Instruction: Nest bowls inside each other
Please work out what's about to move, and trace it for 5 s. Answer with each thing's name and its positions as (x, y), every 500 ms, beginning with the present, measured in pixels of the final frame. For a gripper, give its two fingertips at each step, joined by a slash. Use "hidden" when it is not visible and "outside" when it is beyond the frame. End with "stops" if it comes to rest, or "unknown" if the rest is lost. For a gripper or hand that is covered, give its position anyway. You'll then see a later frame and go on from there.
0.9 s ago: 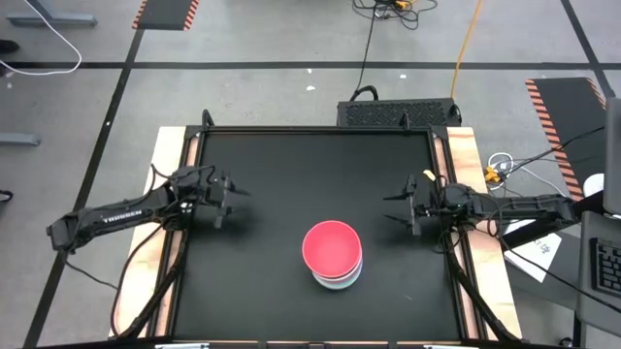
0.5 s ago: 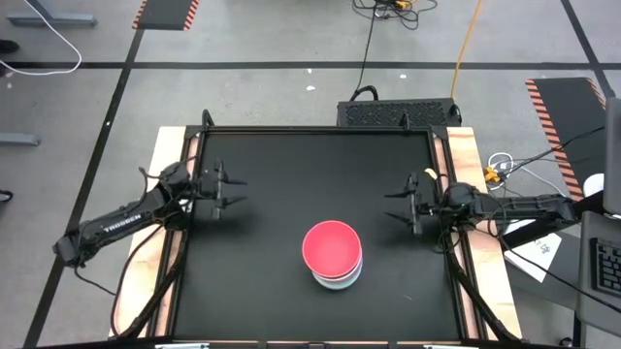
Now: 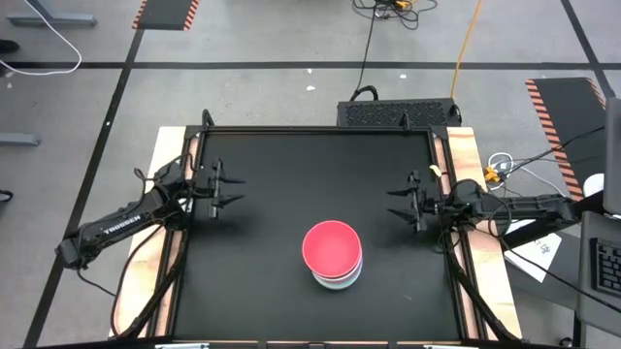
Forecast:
left gripper: (245, 182)/(244, 196) (245, 186)/(242, 200) (244, 191)/(239, 205) (243, 195)/(237, 209) (241, 200)/(229, 213) (239, 205)/(222, 217) (243, 207)/(228, 220) (248, 209)/(234, 223) (251, 211)/(239, 226) stops
right gripper: (386, 193)/(386, 209) (386, 190)/(385, 206) (386, 188)/(384, 204) (386, 185)/(383, 201) (385, 186)/(382, 202) (384, 187)/(381, 203) (384, 190)/(382, 205) (384, 193)/(382, 208) (383, 196)/(383, 212) (383, 202)/(385, 218) (383, 207)/(388, 225)

